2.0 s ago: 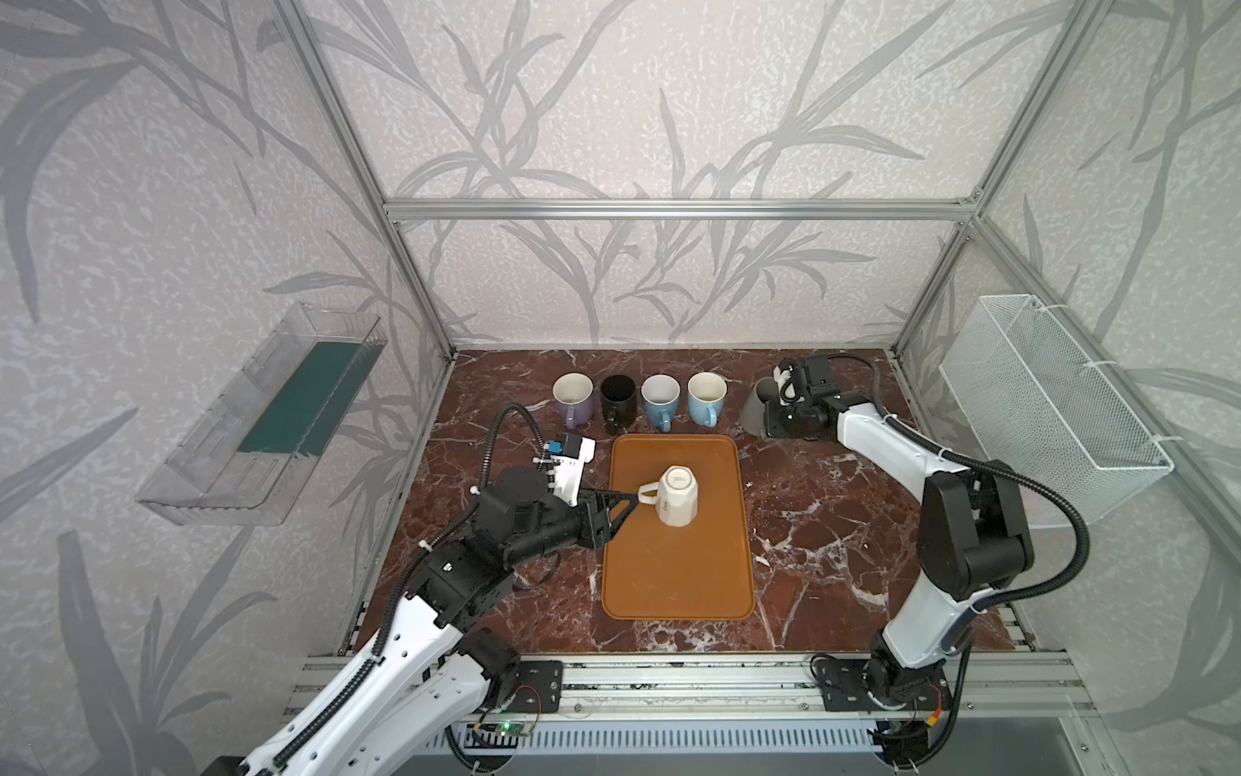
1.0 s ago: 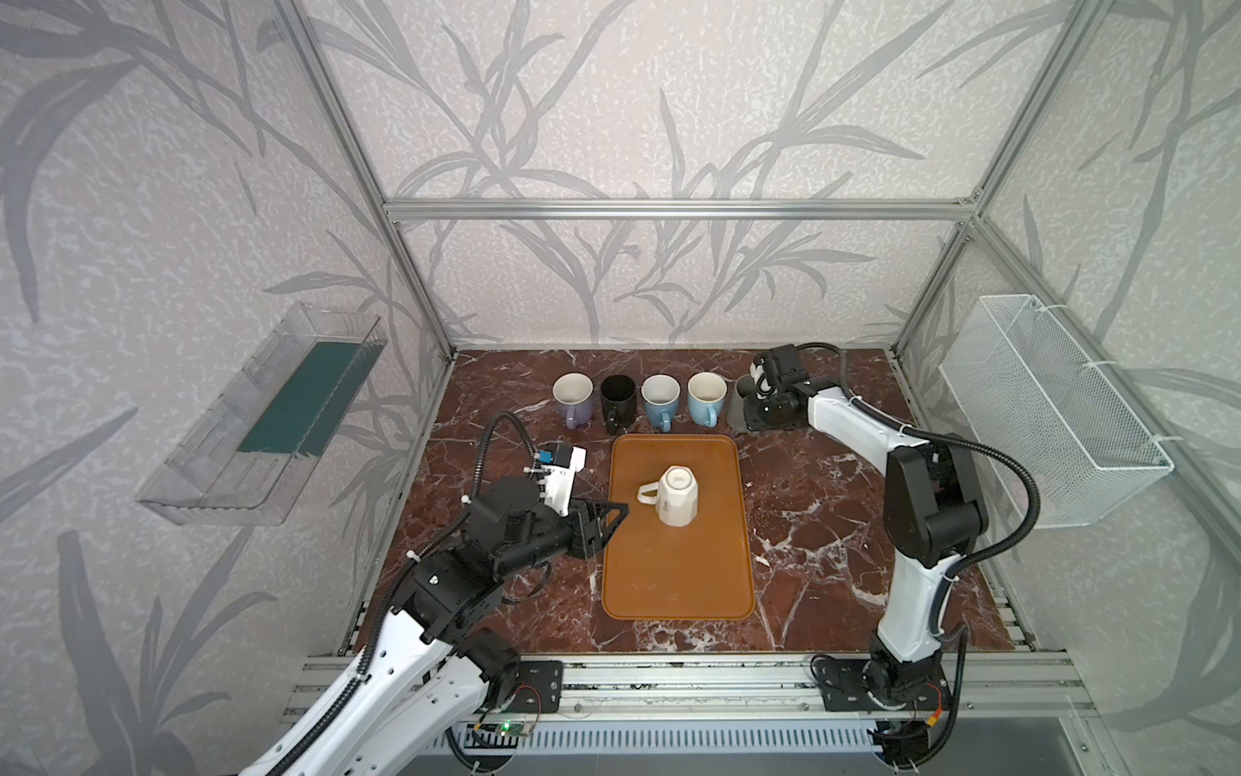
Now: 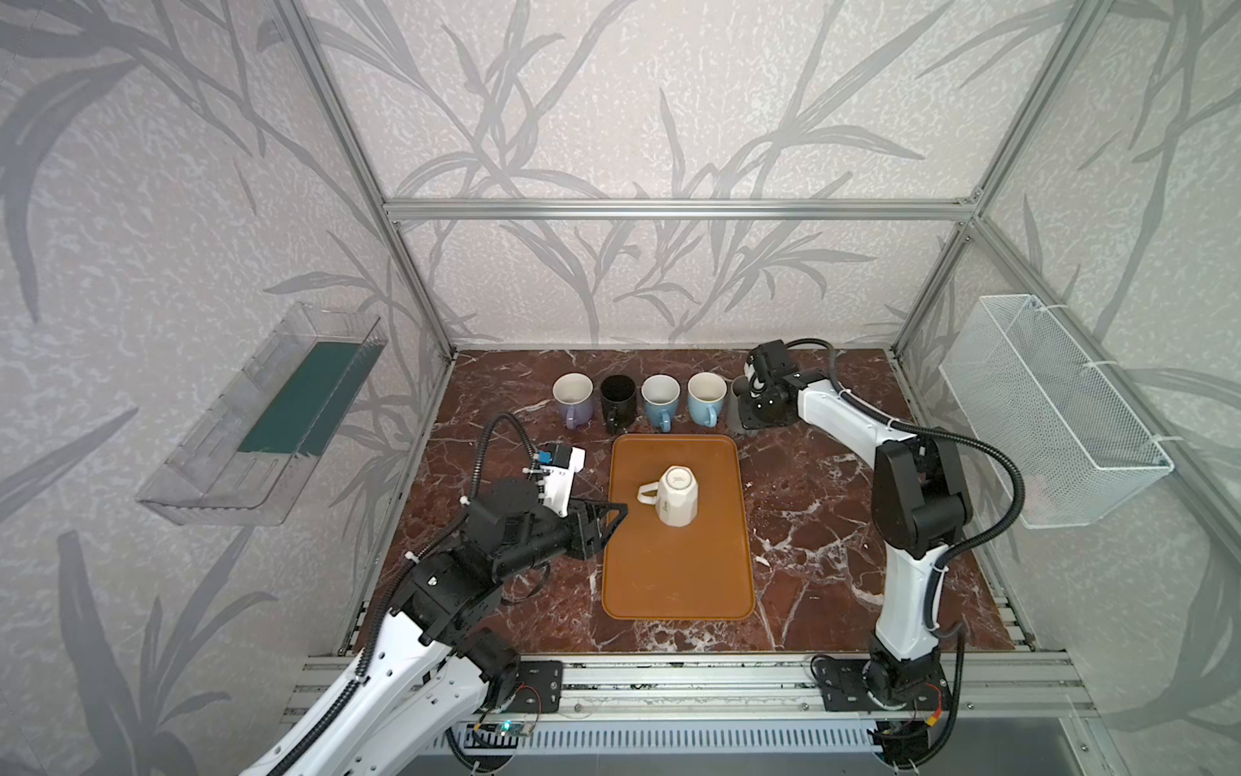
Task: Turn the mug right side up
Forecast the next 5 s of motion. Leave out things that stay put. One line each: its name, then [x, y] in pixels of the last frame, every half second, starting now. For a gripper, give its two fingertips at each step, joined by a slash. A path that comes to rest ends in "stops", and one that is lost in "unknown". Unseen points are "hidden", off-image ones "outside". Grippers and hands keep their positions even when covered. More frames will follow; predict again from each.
robot's left gripper: [610, 505]/[626, 509] [606, 506]/[624, 509] [601, 506]/[620, 509] [600, 504]/[621, 505] [617, 493]/[637, 494] [628, 473]/[647, 476] [634, 473]/[651, 477] [635, 501]/[652, 504] [651, 512]/[669, 518] stops
robot's right gripper: [749, 417]/[755, 416] [742, 410]/[759, 408] [753, 399]/[772, 397] [750, 434]/[769, 431] [734, 481]/[752, 477] [727, 492]/[744, 487] [730, 490]/[748, 486] [733, 489]/[751, 484] stops

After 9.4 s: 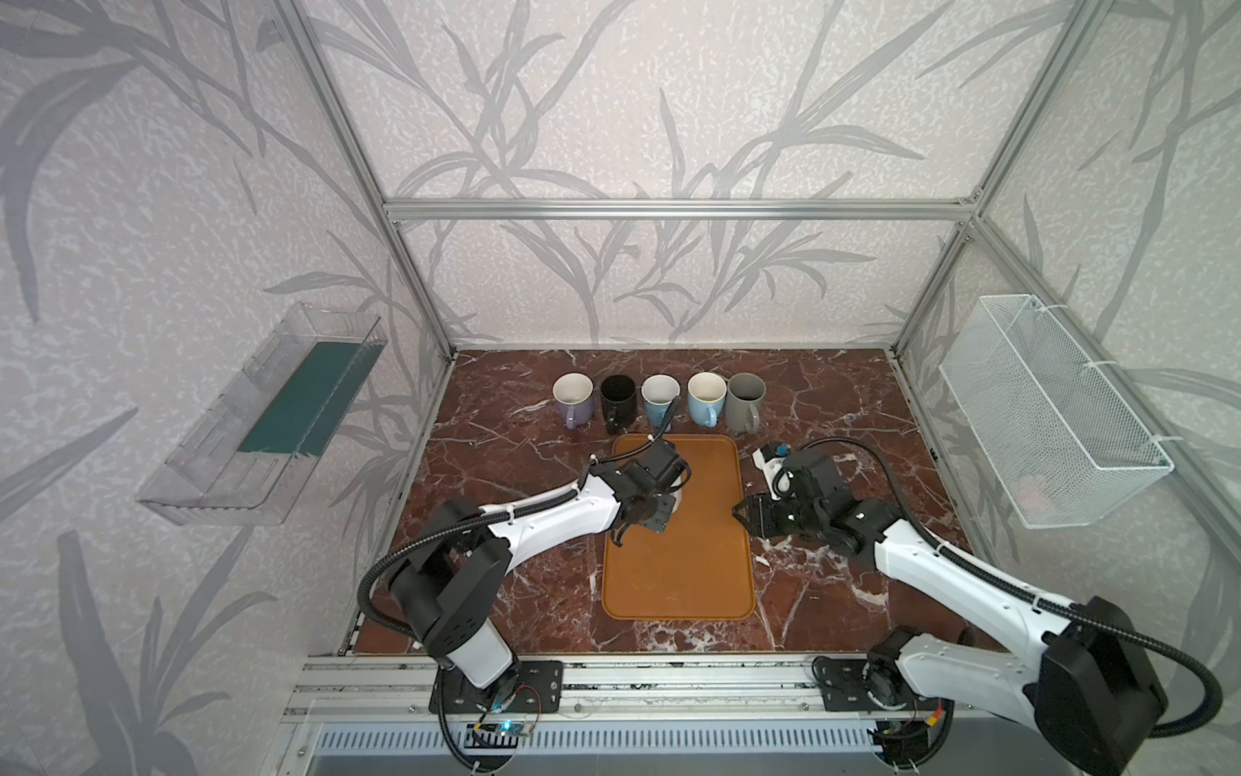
white mug: [665, 495] [665, 495] [665, 495] [667, 495] [678, 496] [683, 493] [667, 473] [651, 454] [640, 440] stops
robot's left gripper: [646, 504]/[655, 508] [639, 499]/[652, 504] [642, 497]/[649, 500] [641, 495]/[645, 497] [647, 491]/[651, 493] [654, 485]/[656, 486] [631, 471]/[633, 471] [617, 467]/[619, 466] [619, 459]/[621, 459] stops
robot's right gripper: [733, 513]/[752, 510] [733, 513]/[752, 510] [733, 513]/[752, 511] [733, 513]/[752, 511] [724, 533]/[741, 531] [715, 523]/[730, 523] [706, 516]/[719, 521] [665, 488]/[676, 495] [646, 478]/[656, 484] [639, 472]/[648, 478] [635, 466]/[642, 471]

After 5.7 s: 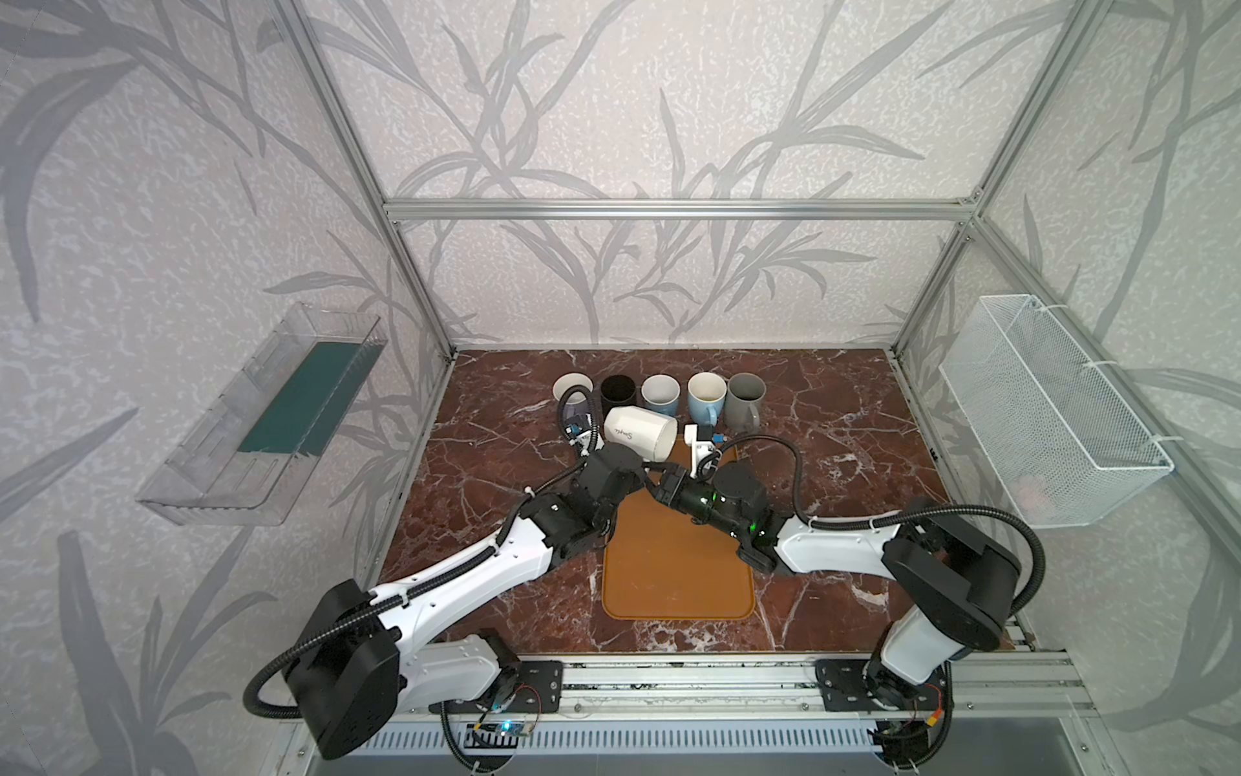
white mug: [642, 435] [646, 447] [658, 468] [692, 469] [738, 458] [783, 444] [795, 422] [794, 409] [790, 402] stops
robot's left gripper: [621, 454]/[623, 453] [615, 451]/[627, 444] [605, 456]/[619, 451] [622, 466]/[637, 464] [625, 472]/[640, 472] [623, 471]/[638, 471] [619, 474]/[634, 473] stops
robot's right gripper: [636, 465]/[639, 467] [639, 475]/[643, 477] [656, 500]/[661, 501] [690, 498]/[697, 497] [738, 489]/[745, 488] [788, 473]/[796, 473] [800, 448]/[808, 448] [797, 427]/[804, 427] [794, 415]/[801, 414] stops

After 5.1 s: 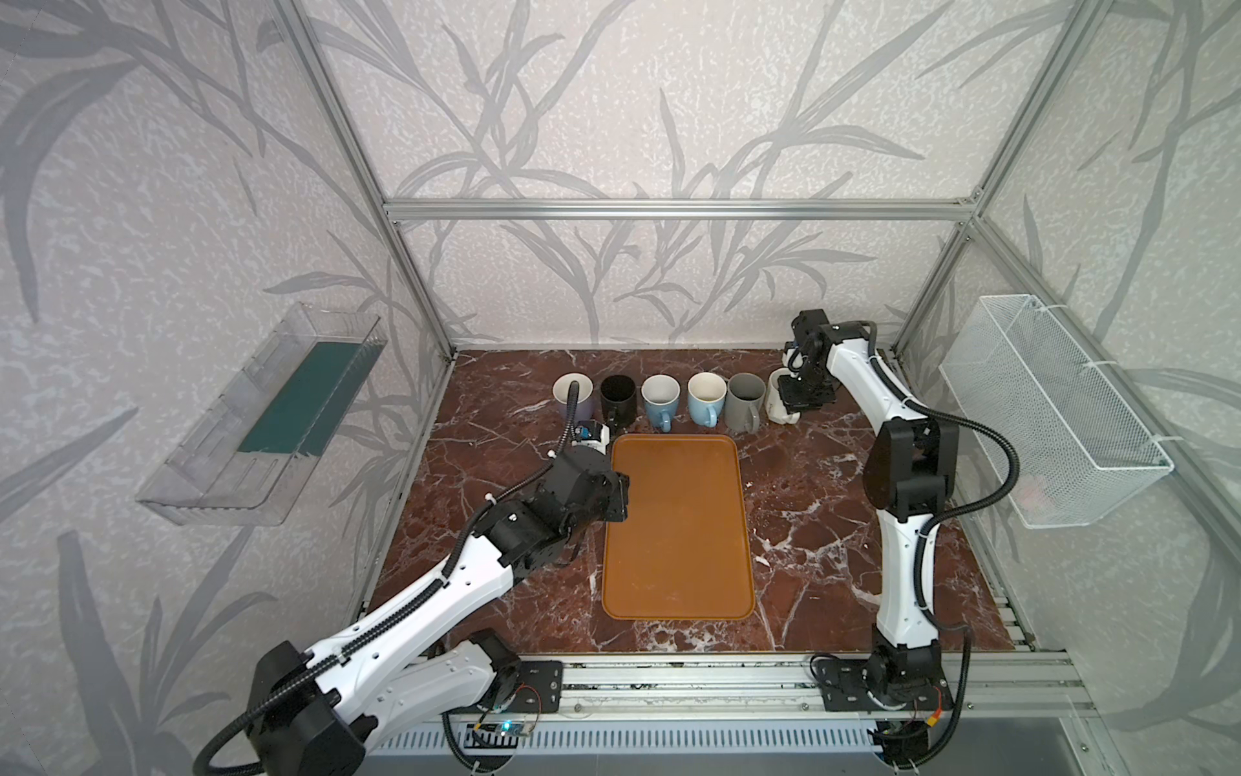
robot's left gripper: [612, 480]/[628, 481] [611, 480]/[628, 480] [608, 480]/[625, 481] [606, 480]/[624, 480] [600, 463]/[626, 466] [575, 427]/[629, 433] [491, 404]/[553, 396] [466, 450]/[519, 438] [463, 472]/[511, 457] [474, 463]/[522, 451] [484, 455]/[531, 448]
robot's right gripper: [789, 411]/[795, 411] [788, 412]/[795, 411] [786, 412]/[797, 411] [788, 405]/[801, 404] [791, 403]/[808, 402] [777, 402]/[820, 402] [806, 420]/[856, 419] [823, 438]/[877, 441] [822, 440]/[874, 442] [816, 442]/[866, 442] [805, 446]/[851, 443]

